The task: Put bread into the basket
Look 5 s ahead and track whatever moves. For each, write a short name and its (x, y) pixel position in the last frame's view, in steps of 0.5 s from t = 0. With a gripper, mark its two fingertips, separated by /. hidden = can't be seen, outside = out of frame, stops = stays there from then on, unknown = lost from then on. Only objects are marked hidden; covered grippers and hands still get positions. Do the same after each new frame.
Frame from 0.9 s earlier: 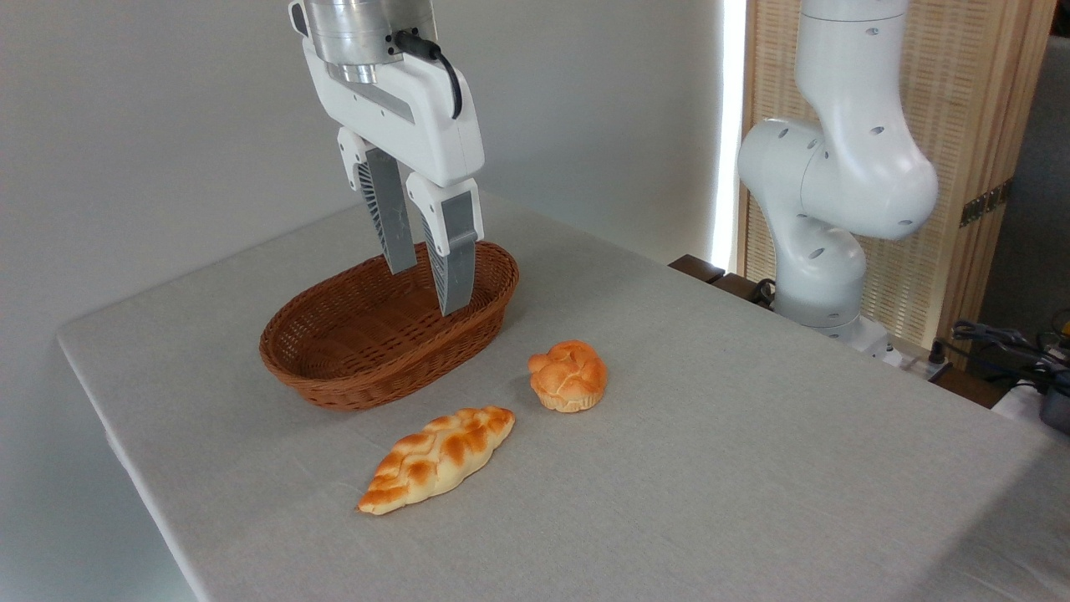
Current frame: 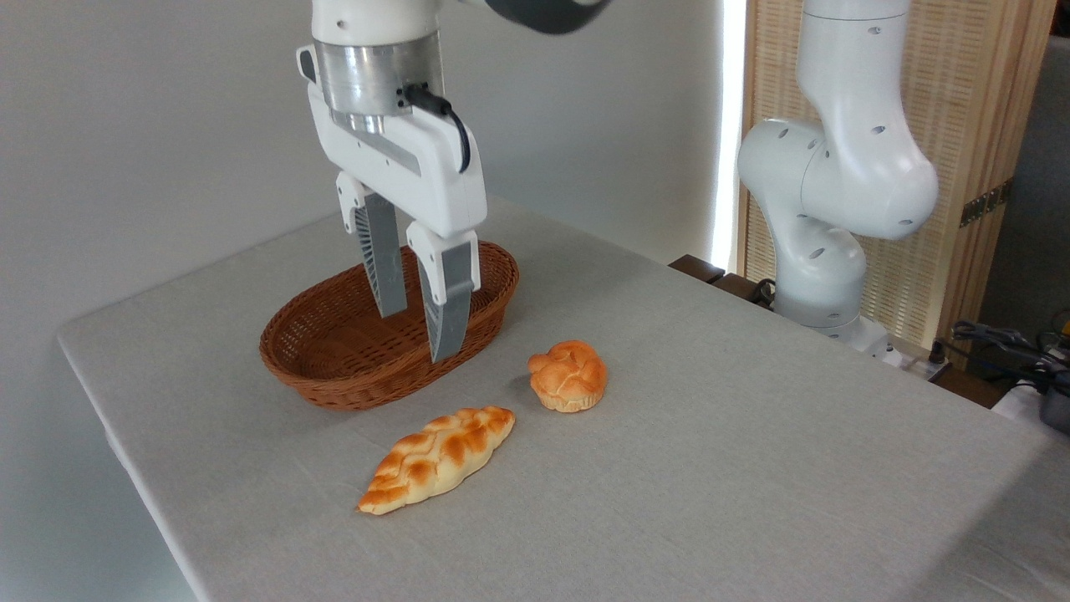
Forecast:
long braided bread loaf: (436, 456) (436, 456) (436, 456) (436, 456) (436, 456) (421, 435) (384, 355) (359, 325) (348, 350) stops
white gripper with gray fingers: (393, 313)/(445, 358) (413, 396)/(471, 445) (425, 405)/(480, 451) (433, 417)/(478, 459) (441, 428)/(477, 467) (433, 412)/(459, 439) (399, 336)/(418, 356) (370, 300)/(392, 326) (351, 309)/(381, 344) (336, 295)/(369, 336) (353, 282)/(392, 328)

